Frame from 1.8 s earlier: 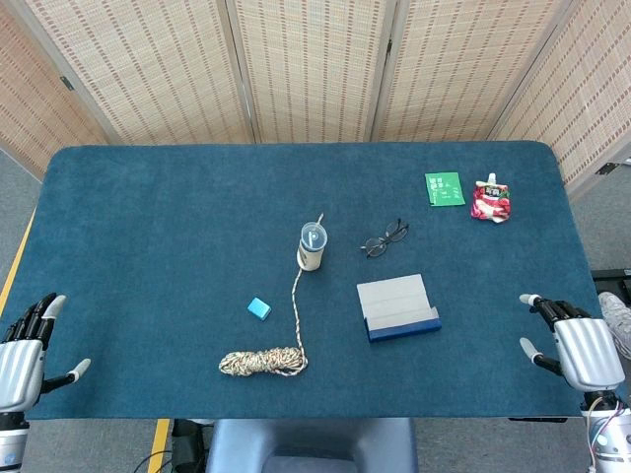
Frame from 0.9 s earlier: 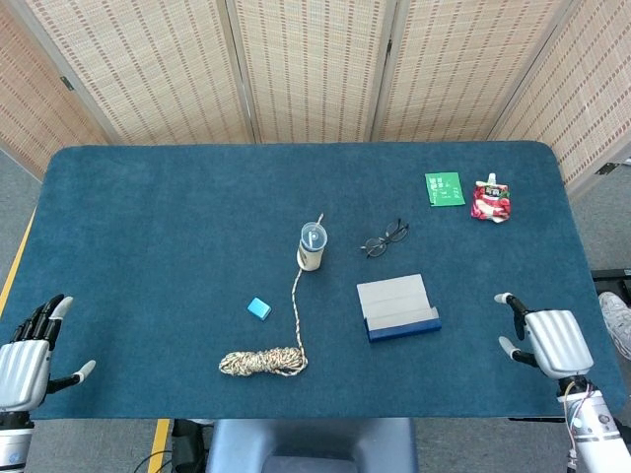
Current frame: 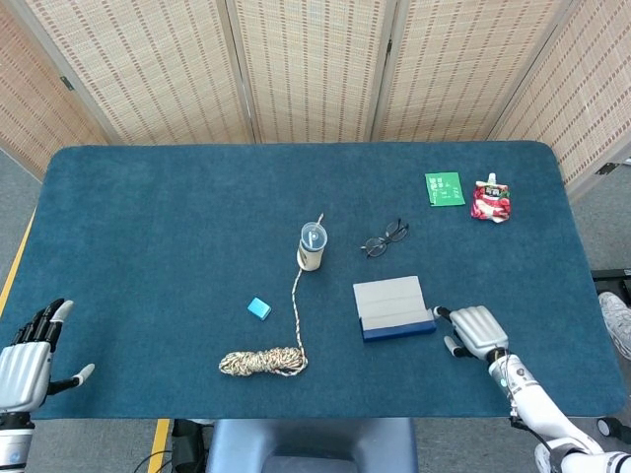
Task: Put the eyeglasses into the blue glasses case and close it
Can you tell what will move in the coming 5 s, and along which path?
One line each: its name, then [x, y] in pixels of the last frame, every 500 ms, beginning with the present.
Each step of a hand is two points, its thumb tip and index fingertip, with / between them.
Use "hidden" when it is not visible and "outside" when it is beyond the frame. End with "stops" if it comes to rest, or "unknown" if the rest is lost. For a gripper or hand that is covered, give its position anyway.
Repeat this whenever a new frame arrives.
blue glasses case: [393, 309] [358, 317] [358, 317] [358, 317] [383, 315] [395, 314] [399, 314] [390, 313] [375, 310] stops
left robot hand: [93, 366]/[71, 303] [85, 368]/[61, 304] [79, 371]/[51, 307] [61, 379]/[30, 316] [69, 378]/[39, 315] [78, 376]/[52, 312] [83, 376]/[59, 311] [81, 377]/[56, 313] [73, 379]/[47, 315] stops
right robot hand: [446, 338]/[435, 314] [410, 358]/[393, 339] [376, 346]/[359, 334] [321, 345]/[307, 338] [353, 311]/[339, 302] [383, 310]/[362, 287] [397, 321]/[370, 289] [378, 324]/[350, 291] [350, 312]/[320, 279] [366, 287]/[343, 256] [378, 255]/[365, 231]

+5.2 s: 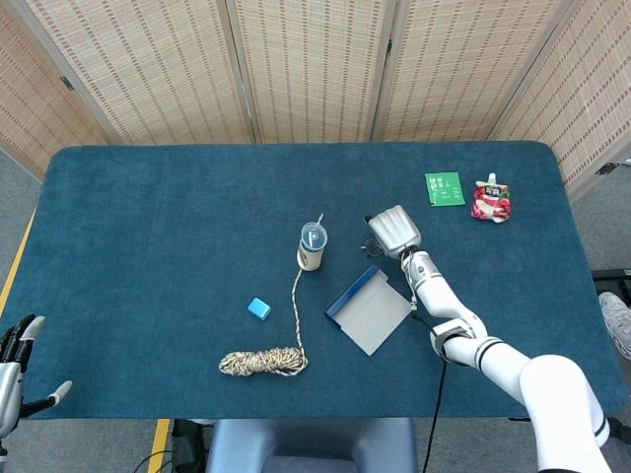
round wire-frame eyeglasses: [385, 238] [385, 238] [387, 238] [389, 240] [395, 249] [396, 249] [389, 261] [379, 289] [368, 306] stops
right robot hand: [377, 242]/[367, 222] [376, 244]/[369, 226] [385, 241]/[377, 224] [388, 241]/[380, 228] [393, 249]/[387, 239] [396, 249]/[388, 238] [389, 260]/[379, 247] [377, 287]/[364, 275] [373, 303]/[359, 290] [377, 305]/[349, 272] [388, 311]/[358, 274]

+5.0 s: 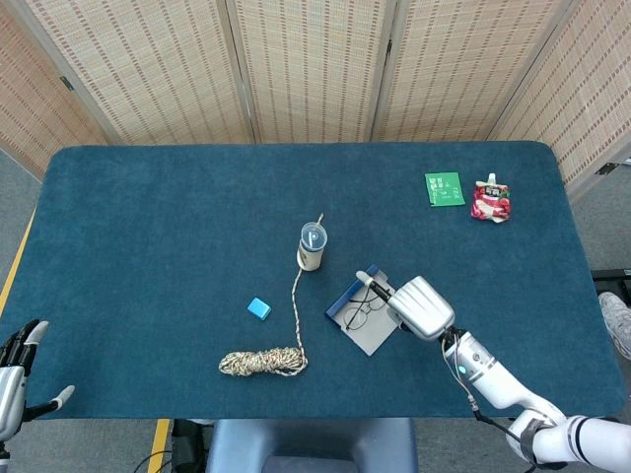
round wire-frame eyeglasses: [367, 308] [367, 308] [367, 308] [367, 310] [368, 312] [368, 312] [367, 312] [362, 309] [354, 303] stops
right robot hand: [388, 311]/[358, 274] [392, 322]/[365, 290] [390, 326]/[366, 291] [396, 329]/[374, 296] [397, 330]/[376, 299] [393, 324]/[367, 283] [379, 315]/[346, 268] [363, 311]/[330, 271] [350, 306]/[317, 272] [364, 307]/[335, 274] [395, 314]/[374, 282]

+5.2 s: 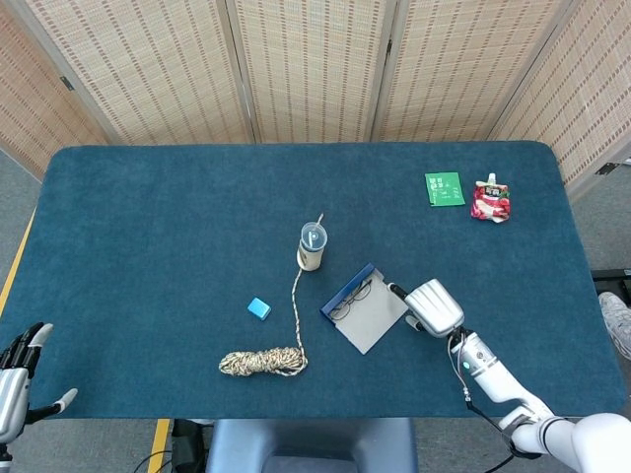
blue glasses case: [365, 308] [365, 308] [365, 308] [359, 305] [352, 300] [352, 301] [361, 307] [350, 297] [341, 290] stops
round wire-frame eyeglasses: [350, 301] [350, 301] [350, 301] [345, 299] [344, 298] [343, 298] [356, 306] [346, 298] [339, 293] hidden hidden
right robot hand: [407, 318]/[389, 287] [407, 316]/[390, 285] [403, 314]/[385, 282] [396, 311]/[378, 281] [384, 307]/[371, 285] [383, 311]/[373, 294] [390, 318]/[381, 303] [375, 302]/[364, 285] [359, 289]/[344, 267] [353, 284]/[329, 252] [360, 285]/[331, 252]

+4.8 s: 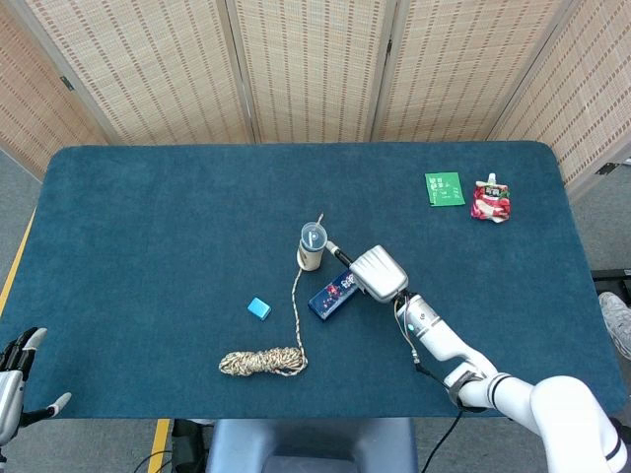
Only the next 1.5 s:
right robot hand: [355, 281]/[327, 244] [359, 286]/[334, 257] [356, 284]/[337, 262] [358, 285]/[341, 266]

